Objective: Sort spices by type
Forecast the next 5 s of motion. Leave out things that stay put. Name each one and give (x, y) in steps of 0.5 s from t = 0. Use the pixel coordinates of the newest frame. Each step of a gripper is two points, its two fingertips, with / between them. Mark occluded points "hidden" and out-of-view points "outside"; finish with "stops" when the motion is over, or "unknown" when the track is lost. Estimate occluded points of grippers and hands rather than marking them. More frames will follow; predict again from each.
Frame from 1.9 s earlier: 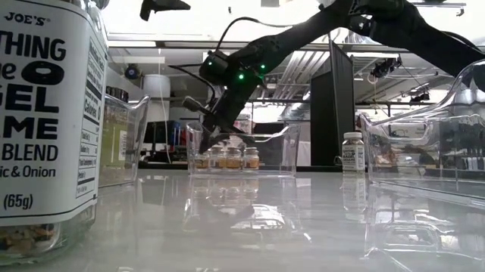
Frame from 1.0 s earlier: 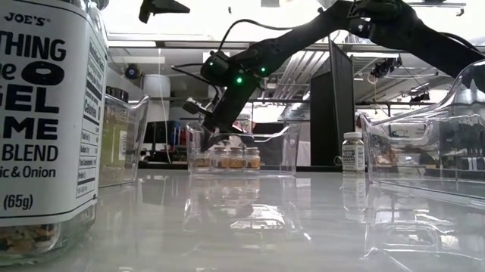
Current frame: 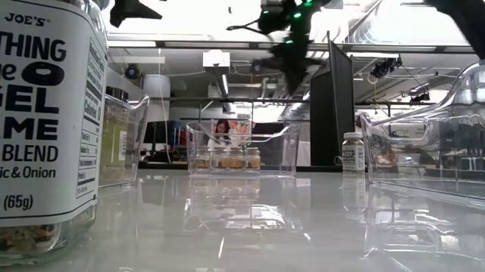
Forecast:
white-labelled bagel seasoning jar: (353, 153) (353, 153) (353, 153) (353, 153) (353, 153) (352, 153) (357, 113) (397, 102) (413, 113) (397, 141) (388, 143)
robot's left gripper: (164, 19)/(168, 3) (172, 20)/(175, 5) (176, 13)/outside (177, 10)/outside (177, 10)/outside (177, 10)/outside (177, 10)/outside (179, 28)/(186, 15) stops
robot's right gripper: (291, 96)/(291, 96) (363, 86)/(364, 86) (341, 121)/(355, 122) (344, 141)/(358, 140) (346, 143)/(361, 143) (351, 152)/(361, 151) (358, 106)/(367, 109) (410, 47)/(429, 55) (402, 115)/(429, 116) (389, 140)/(415, 139) (377, 140)/(418, 140)

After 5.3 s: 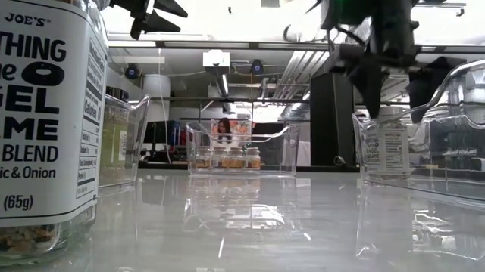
robot's left gripper: (182, 30)/(188, 17) (163, 41)/(171, 28) (114, 111)/(123, 113) (114, 116)/(126, 116) (113, 126)/(125, 127) (109, 131)/(121, 132) (90, 142)/(102, 144) (88, 143)/(96, 144) (117, 136)/(125, 134) (192, 70)/(198, 62) (307, 30)/(312, 14)
robot's right gripper: (377, 118)/(417, 122) (328, 35)/(353, 55) (303, 32)/(320, 53) (297, 45)/(314, 65) (296, 46)/(314, 66) (296, 46)/(314, 66) (297, 48)/(315, 67) (297, 48)/(315, 67) (297, 48)/(315, 67) (296, 20)/(310, 42) outside/(336, 13)

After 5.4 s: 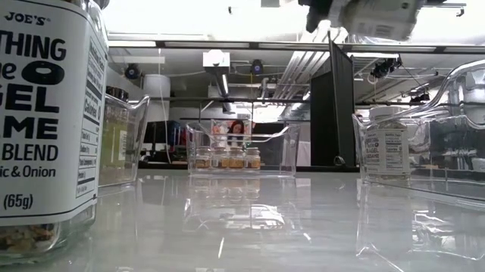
white-labelled bagel seasoning jar: (387, 144) (387, 144) (387, 144) (387, 144) (368, 144) (338, 143) (325, 143) (317, 143) (309, 143) (300, 143) (290, 143)
white-labelled bagel seasoning jar: (374, 14) (359, 30) (360, 32) (379, 20) (360, 43) (338, 60) (319, 79) (317, 97) (316, 114) (306, 120) (294, 122)
clear plastic bin with handles: (443, 136) (443, 136) (443, 136) (442, 136) (432, 134) (418, 131) (411, 130) (405, 129) (398, 129) (389, 128) (378, 128)
robot's left gripper: (367, 15)/outside (347, 41)/(349, 26) (356, 26)/(357, 8) (376, 13)/outside (353, 42)/(354, 33) (343, 51)/(343, 43) (328, 61)/(331, 49) (324, 84)/(328, 75) (316, 112)/(321, 106) (307, 116)/(311, 109) (299, 118)/(302, 110)
robot's right gripper: (330, 1)/(342, 24) (428, 57)/(450, 64) outside outside outside (452, 128)/(452, 128) (418, 98)/(418, 98) (406, 82)/(406, 82) (398, 76)/(398, 76) stops

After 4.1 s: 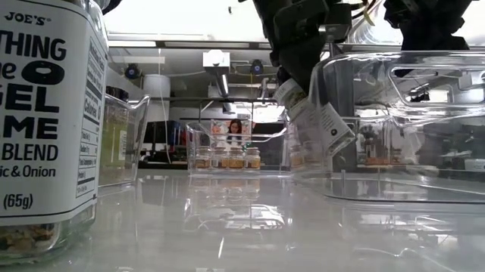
white-labelled bagel seasoning jar: (308, 143) (298, 143) (288, 143) (272, 144) stops
white-labelled bagel seasoning jar: (315, 118) (304, 120) (292, 122) (268, 130) (266, 138) stops
clear plastic bin with handles: (397, 128) (387, 128) (376, 128) (338, 129) (331, 129) stops
robot's left gripper: (316, 113)/(321, 106) (307, 116)/(311, 109) (296, 118)/(299, 110) (270, 124)/(272, 119) (265, 123)/(269, 118) (265, 124)/(269, 118) (273, 121)/(279, 110) (293, 62)/(303, 38) (241, 52)/(241, 29) (245, 66)/(249, 56) (246, 91)/(246, 91)

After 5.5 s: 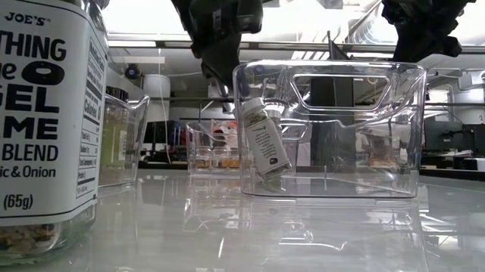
white-labelled bagel seasoning jar: (266, 139) (270, 139) (295, 165) (298, 165) (295, 164) (292, 164) (292, 164) (294, 153) (301, 95) (281, 31) (268, 12)
robot's left gripper: (246, 98)/(246, 98) (250, 108)/(250, 108) (254, 103)/(254, 103) (225, 53)/(225, 53) (199, 58)/(199, 58) (199, 56)/(199, 56) (199, 56)/(199, 56) (202, 51)/(202, 51) (218, 4)/outside outside (256, 17)/outside
robot's right gripper: (391, 75)/(391, 75) (391, 75)/(391, 75) (385, 71)/(385, 71) (308, 47)/(309, 58) (322, 143)/(310, 149) (312, 140)/(300, 139) (315, 166)/(296, 161) (308, 166)/(298, 163) (322, 80)/(311, 88) (289, 12)/(290, 26) (277, 9)/(278, 23)

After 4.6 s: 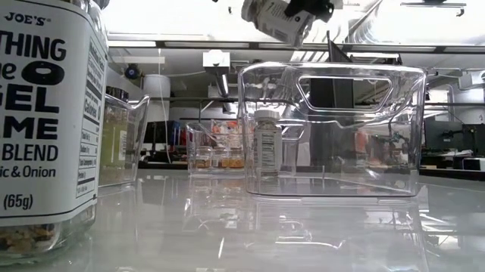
white-labelled bagel seasoning jar: (268, 144) (268, 144) (268, 144) (268, 144) (268, 144) (263, 144) (258, 144) (255, 144) hidden hidden hidden
white-labelled bagel seasoning jar: (277, 18) (265, 11) (262, 4) (261, 4) (249, 39) (252, 77) (256, 115) (258, 139) stops
clear plastic bin with handles: (332, 130) (332, 130) (332, 130) (332, 130) (332, 130) (324, 130) (316, 131) (311, 131) stops
robot's left gripper: outside (253, 16)/outside (256, 11)/outside (254, 13)/(257, 0) (247, 50)/(249, 36) (272, 102)/(273, 97) (251, 137)/(249, 136) (255, 118)/(252, 109) (238, 45)/(240, 22) (192, 37)/(202, 9) (178, 43)/(187, 24)
robot's right gripper: (288, 16)/(289, 30) (277, 5)/(277, 20) outside/(271, 13) outside/(270, 13) (329, 26)/(335, 43) (344, 15)/(358, 30) (341, 18)/(355, 32) (340, 18)/(354, 31) (368, 17)/(368, 46) outside outside

